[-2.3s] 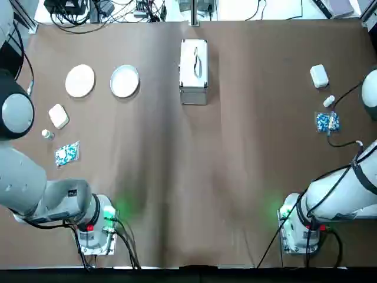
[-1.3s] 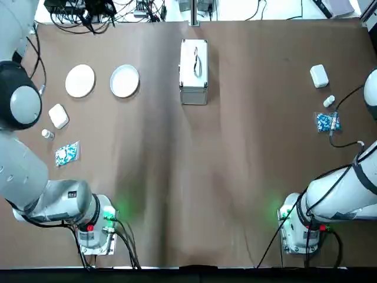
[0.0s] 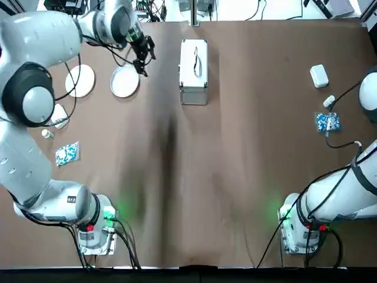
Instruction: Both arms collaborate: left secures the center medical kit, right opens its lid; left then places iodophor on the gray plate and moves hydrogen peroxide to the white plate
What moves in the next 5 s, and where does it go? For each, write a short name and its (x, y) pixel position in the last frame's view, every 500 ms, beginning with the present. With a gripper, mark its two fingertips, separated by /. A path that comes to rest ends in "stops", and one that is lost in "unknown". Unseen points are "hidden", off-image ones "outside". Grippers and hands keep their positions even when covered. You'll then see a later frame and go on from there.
left gripper: (147, 77)/(155, 59) (164, 84)/(167, 66) (174, 84)/(174, 68) (178, 85)/(177, 71) (179, 83)/(179, 73) (178, 79)/(179, 73) (178, 76)/(179, 73) stops
right gripper: outside (291, 11)/(310, 8) (278, 13)/(296, 11) (262, 16)/(280, 16) (242, 24)/(258, 25) (221, 35)/(231, 38) (202, 46)/(209, 49) (194, 54)/(200, 57) (191, 57)/(196, 60) stops

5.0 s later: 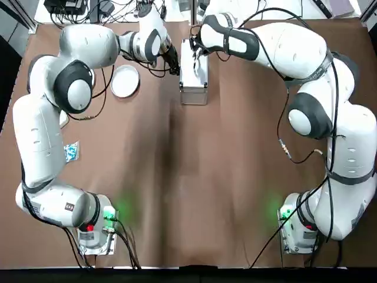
silver medical kit lid: (194, 64) (194, 64) (194, 63) (196, 60) (203, 56) (210, 53) (213, 53) stops
left gripper: (178, 75)/(179, 73) (178, 75)/(179, 73) (178, 75)/(179, 73) (178, 75)/(180, 73) (178, 75)/(180, 73) (178, 75)/(180, 73) (178, 75)/(180, 73) (178, 75)/(180, 73) (178, 76)/(180, 73) (176, 82)/(177, 68) (168, 75)/(170, 60)
right gripper: (194, 57)/(196, 60) (194, 58)/(196, 60) (195, 58)/(197, 60) (199, 54)/(201, 56) (209, 52)/(211, 54) (218, 52)/(220, 54) (220, 53)/(222, 55) (222, 54)/(224, 55) (224, 57)/(230, 61) (224, 57)/(232, 63) (223, 58)/(233, 65)

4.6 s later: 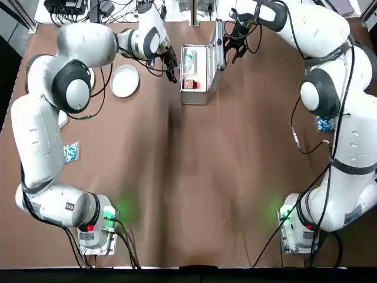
left gripper: (176, 83)/(177, 67) (167, 73)/(169, 58) (173, 72)/(174, 56) (186, 80)/(186, 64) (190, 83)/(190, 67) (194, 86)/(193, 70) (196, 88)/(196, 73) (196, 89)/(196, 76) (196, 90)/(196, 80) stops
right gripper: (224, 57)/(233, 64) (223, 58)/(233, 65) (226, 57)/(239, 63) (244, 40)/(257, 47) outside outside outside outside outside (321, 4)/(343, 7) (319, 12)/(342, 12)

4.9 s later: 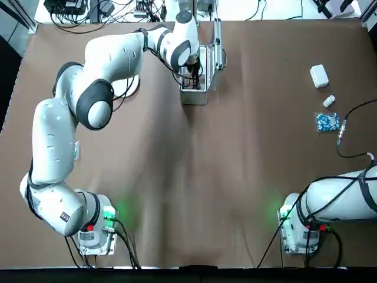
brown iodophor bottle with orange cap: (191, 85) (191, 83) (191, 75) (185, 56) (168, 35) (147, 22) (135, 24) (127, 26) (122, 30) (120, 37) (119, 46)
left gripper: (196, 89)/(196, 81) (196, 88)/(196, 79) (197, 80)/(196, 71) (190, 59)/(190, 50) (174, 37)/(171, 29) (152, 25)/(149, 17) (139, 27)/(137, 18) (129, 30)/(130, 20) (123, 33)/(127, 22) (120, 40)/(125, 30) (118, 48)/(123, 39)
right gripper: (319, 12)/(342, 12) (319, 12)/(342, 12) (319, 12)/(342, 12) (319, 14)/(341, 13) (319, 15)/(341, 14) (319, 15)/(341, 15) (317, 16)/(339, 15) (310, 19)/(331, 19) (304, 20)/(324, 22) (308, 15)/(329, 16) (316, 7)/(339, 9)

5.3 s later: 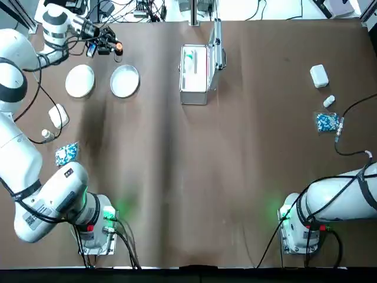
brown iodophor bottle with orange cap: (118, 52) (119, 64) (121, 76) (121, 78) (123, 79) stops
left gripper: (117, 54)/(121, 45) (117, 66)/(121, 59) (118, 77)/(122, 70) (119, 79)/(123, 72) (120, 81)/(124, 73) (117, 85)/(122, 65) (114, 73)/(119, 52) (127, 67)/(137, 50) (146, 64)/(161, 51) (163, 72)/(181, 65) (164, 68)/(183, 64)

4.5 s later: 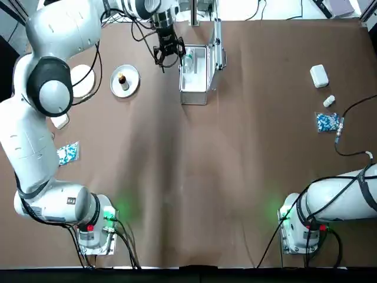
left gripper: (164, 73)/(182, 66) (164, 68)/(183, 64) (166, 64)/(184, 61) (174, 63)/(190, 63) (179, 67)/(193, 68) (181, 68)/(193, 69) (182, 69)/(191, 70) (182, 69)/(190, 70) (183, 67)/(190, 69) (183, 67)/(191, 68) (182, 64)/(191, 65)

